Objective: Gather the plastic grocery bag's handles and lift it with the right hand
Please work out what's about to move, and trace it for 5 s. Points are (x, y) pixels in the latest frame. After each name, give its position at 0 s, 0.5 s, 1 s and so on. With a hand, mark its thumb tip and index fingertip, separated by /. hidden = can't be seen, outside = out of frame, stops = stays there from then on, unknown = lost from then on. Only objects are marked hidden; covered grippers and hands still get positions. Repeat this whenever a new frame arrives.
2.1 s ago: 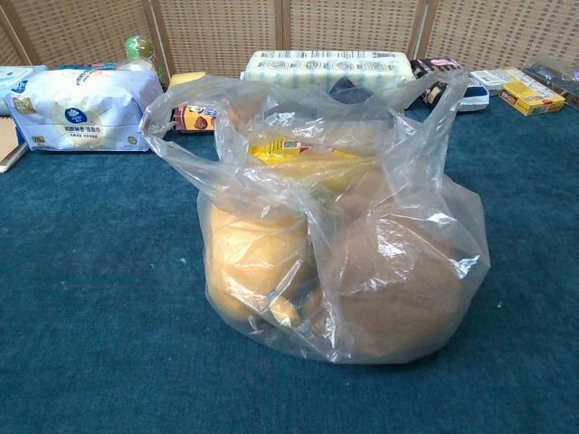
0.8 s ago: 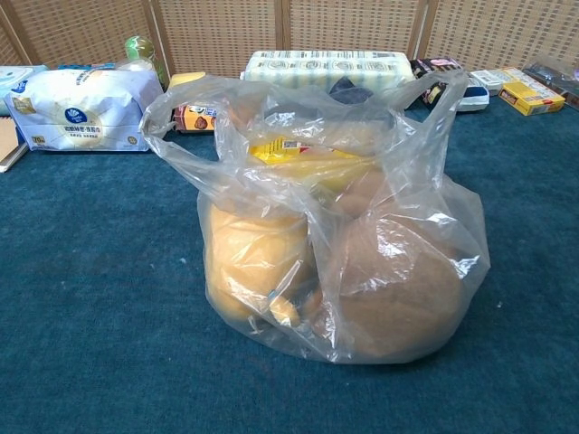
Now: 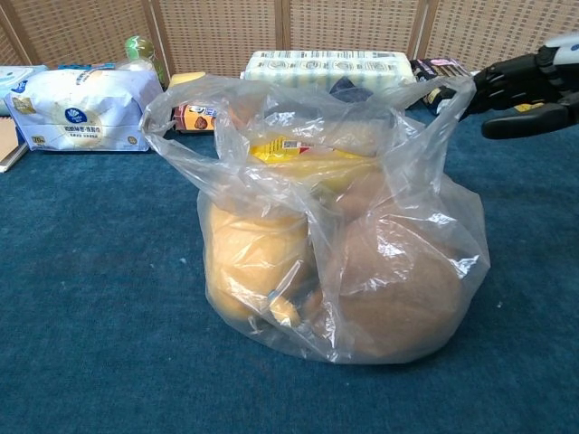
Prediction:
translucent plastic grocery bag with contents: (337, 228) (336, 226) (332, 222) (335, 216) (340, 222) (339, 222) (338, 223) (334, 226) (327, 217) (327, 206) (330, 200)
right robot hand: (484, 130)/(450, 98) (435, 78)/(401, 89) (415, 0)/(377, 11) (424, 0)/(386, 3) (472, 0)/(436, 14) (506, 6)/(474, 35) (457, 25)/(428, 75) (404, 0)/(371, 65) (344, 0)/(305, 13) (363, 0)/(332, 0) (371, 0)/(347, 0)

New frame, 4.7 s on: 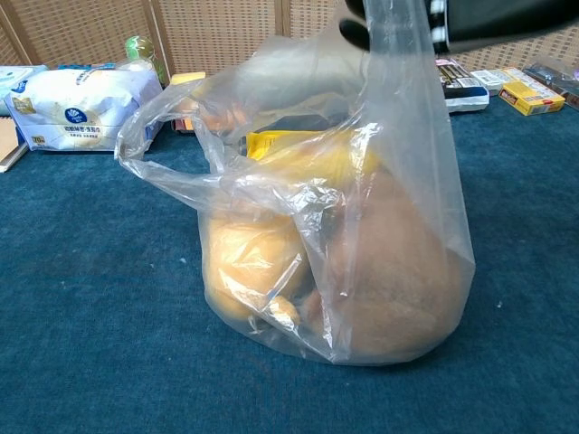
translucent plastic grocery bag with contents: (329, 202) (331, 199) (331, 187) (330, 175) (331, 169) (332, 166) (337, 164) (343, 161) (341, 158) stops
left robot hand: outside outside outside outside outside outside (173, 41)/(184, 0) (239, 20)/(244, 0) outside outside outside

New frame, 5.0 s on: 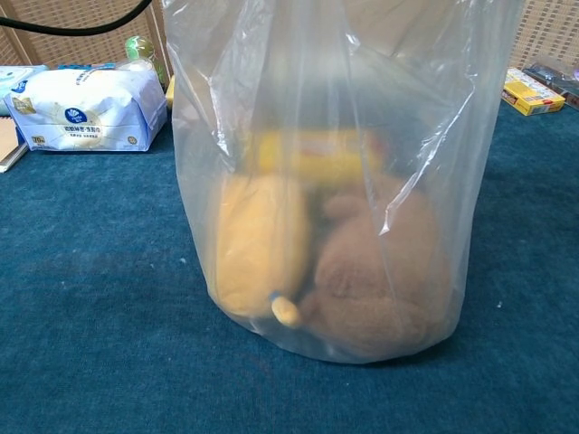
translucent plastic grocery bag with contents: (339, 156) (339, 156) (339, 156) (337, 156) (336, 156) (338, 156) (343, 156) (353, 156) (361, 158) (359, 158) (355, 158)

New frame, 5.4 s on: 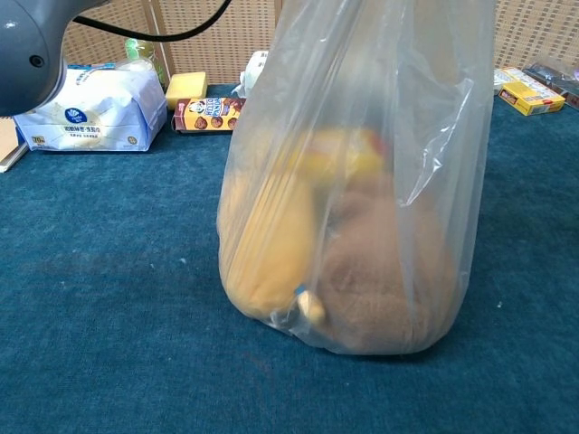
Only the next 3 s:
translucent plastic grocery bag with contents: (364, 158) (368, 158) (373, 158) (379, 158) (393, 147) (422, 122) (461, 77)

